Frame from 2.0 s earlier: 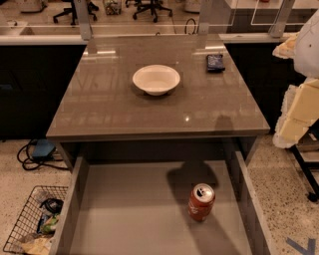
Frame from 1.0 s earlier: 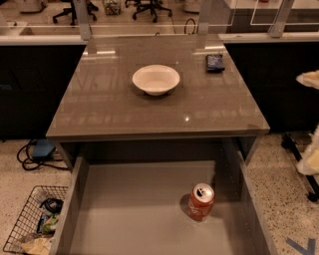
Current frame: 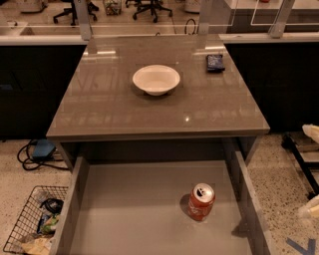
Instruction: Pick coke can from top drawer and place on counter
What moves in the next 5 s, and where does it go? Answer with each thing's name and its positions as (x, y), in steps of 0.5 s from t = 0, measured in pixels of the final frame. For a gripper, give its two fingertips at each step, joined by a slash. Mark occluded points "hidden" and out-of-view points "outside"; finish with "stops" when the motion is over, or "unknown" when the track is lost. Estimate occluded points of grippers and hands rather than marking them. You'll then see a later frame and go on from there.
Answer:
robot gripper: (303, 127)/(301, 213) (297, 132)/(294, 213) (285, 138)/(283, 215) (267, 149)/(267, 222) (252, 156)/(254, 229) (236, 161)/(237, 233) (220, 165)/(219, 237) (209, 171)/(208, 235) (200, 180)/(199, 223) (194, 186)/(193, 215) (191, 186)/(190, 215)

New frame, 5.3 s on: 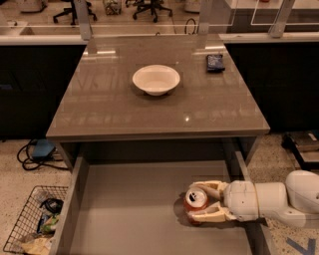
red coke can: (196, 206) (186, 198) (176, 190) (175, 172) (165, 145) (139, 125) (119, 114) (101, 107) (82, 99) (77, 88) (78, 81)
robot gripper: (190, 186)/(188, 215) (180, 176)/(178, 207) (170, 167)/(167, 199) (168, 146)/(164, 179) (159, 120)/(153, 151) (134, 98)/(124, 128) (115, 87)/(103, 116) (98, 82)/(86, 107) (81, 76)/(67, 97) (76, 66)/(62, 85) (77, 59)/(63, 77)

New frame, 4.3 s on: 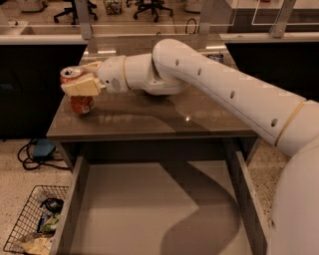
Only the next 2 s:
red coke can: (77, 90) (77, 83) stops
robot gripper: (76, 68)/(62, 87) (77, 61)/(63, 80) stops

